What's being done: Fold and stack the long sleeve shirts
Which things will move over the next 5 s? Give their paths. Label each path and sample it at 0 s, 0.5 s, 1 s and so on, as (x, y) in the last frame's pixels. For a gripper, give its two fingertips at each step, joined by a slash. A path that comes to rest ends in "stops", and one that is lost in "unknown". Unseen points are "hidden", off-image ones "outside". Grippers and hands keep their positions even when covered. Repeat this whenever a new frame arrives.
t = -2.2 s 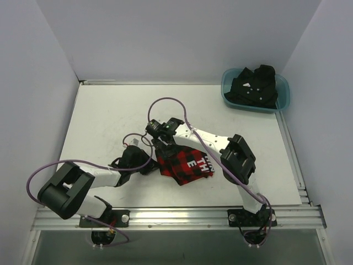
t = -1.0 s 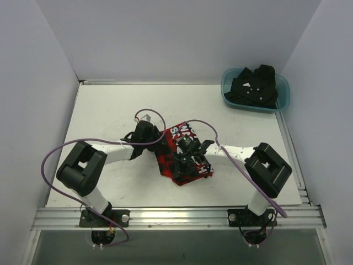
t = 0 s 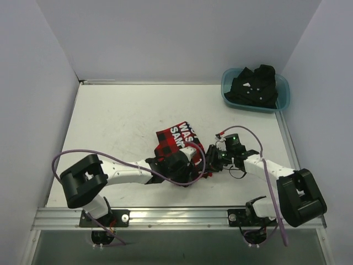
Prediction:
red and black plaid shirt: (183, 155) (183, 155) (183, 155) (182, 155) (182, 156) (182, 155) (181, 152) (178, 143) (177, 139) (176, 139) (166, 140)
robot's left gripper: (184, 178)/(192, 183) (184, 181)/(189, 184) (169, 149)/(175, 148) (165, 132)/(169, 130) (160, 134)/(165, 130) (167, 156)/(183, 154) (162, 167)/(172, 167) (143, 131)/(161, 129) (154, 172)/(170, 166) (171, 165)/(180, 159) (158, 161)/(158, 161)
robot's right gripper: (197, 168)/(199, 169) (198, 174)/(199, 175) (196, 134)/(198, 136) (180, 117)/(182, 119) (187, 124)/(189, 126) (203, 151)/(208, 152) (200, 177)/(203, 177) (171, 165)/(176, 164) (206, 157)/(214, 158) (209, 160)/(217, 161) (208, 160)/(217, 161)

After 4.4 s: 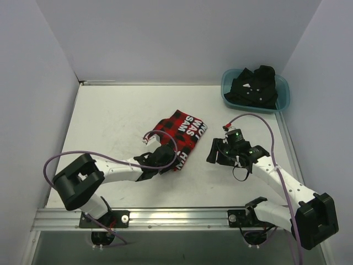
red and black plaid shirt: (177, 139) (167, 140) (162, 140) (162, 140) (155, 141) (155, 141) (155, 141) (155, 141) (160, 142) (162, 143) (164, 144)
robot's left gripper: (170, 165)/(181, 158) (164, 163)/(164, 162) (123, 159)/(139, 152) (137, 149)/(151, 145) (129, 145)/(145, 140) (168, 149)/(183, 161) (173, 149)/(182, 163) (179, 155)/(179, 156) (181, 152)/(181, 152) (183, 157)/(183, 157) (187, 158)/(188, 159)
robot's right gripper: (208, 160)/(217, 161) (208, 160)/(217, 161) (204, 152)/(212, 155) (189, 136)/(193, 139) (181, 149)/(183, 150) (209, 138)/(222, 145) (222, 153)/(233, 162) (221, 153)/(233, 162) (203, 145)/(213, 157) (179, 137)/(186, 150) (177, 145)/(180, 149)

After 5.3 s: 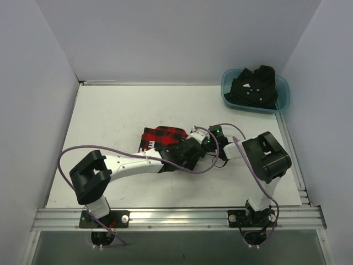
red and black plaid shirt: (168, 145) (206, 139) (236, 135) (237, 139) (216, 147) (212, 147) stops
robot's left gripper: (183, 154)/(195, 160) (132, 126)/(151, 125) (118, 144)/(136, 142) (115, 143)/(133, 140) (113, 143)/(132, 140) (114, 144)/(132, 140) (151, 148)/(165, 144) (172, 141)/(182, 136) (181, 142)/(184, 140) stops
robot's right gripper: (185, 149)/(185, 149) (211, 139)/(212, 140) (252, 114)/(253, 115) (227, 131)/(228, 131) (198, 143)/(203, 139) (172, 150)/(183, 144) (199, 137)/(209, 137) (188, 131)/(194, 132) (184, 129)/(190, 131) (186, 134)/(191, 135) (187, 134)/(187, 134)

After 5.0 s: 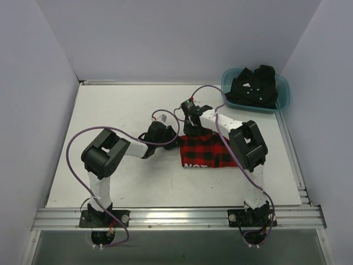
red and black plaid shirt: (211, 147) (211, 147) (211, 147) (211, 147) (211, 147) (210, 147) (204, 146) (197, 145) (193, 147) stops
robot's left gripper: (182, 144)/(185, 142) (180, 145)/(181, 144) (181, 145)/(181, 145) (179, 145)/(181, 144) (165, 143)/(177, 137) (186, 142)/(191, 141) (172, 134)/(178, 131) (179, 148)/(187, 147) (171, 160)/(177, 158) (168, 173)/(182, 164) (187, 171)/(199, 159)
robot's right gripper: (187, 134)/(187, 134) (186, 134)/(186, 134) (182, 134)/(182, 134) (178, 133)/(182, 134) (213, 119)/(221, 123) (228, 143)/(230, 147) (221, 143)/(223, 147) (220, 126)/(222, 129) (224, 136)/(226, 139) (225, 124)/(236, 134) (225, 137)/(236, 147)

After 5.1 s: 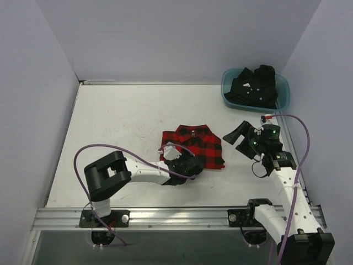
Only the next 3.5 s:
red and black plaid shirt: (192, 148) (179, 134) (133, 107) (105, 97) (103, 96) stops
robot's left gripper: (187, 168)/(197, 158) (179, 149)/(179, 149) (132, 119)/(132, 119) (103, 109)/(104, 108) (99, 112)/(102, 105) (110, 114)/(115, 106) (120, 117)/(127, 106) (91, 114)/(110, 107)
robot's right gripper: (225, 138)/(236, 147) (224, 138)/(236, 147) (225, 139)/(237, 146) (224, 138)/(236, 145) (223, 138)/(235, 145) (223, 138)/(236, 144) (225, 139)/(238, 145) (241, 138)/(259, 145)

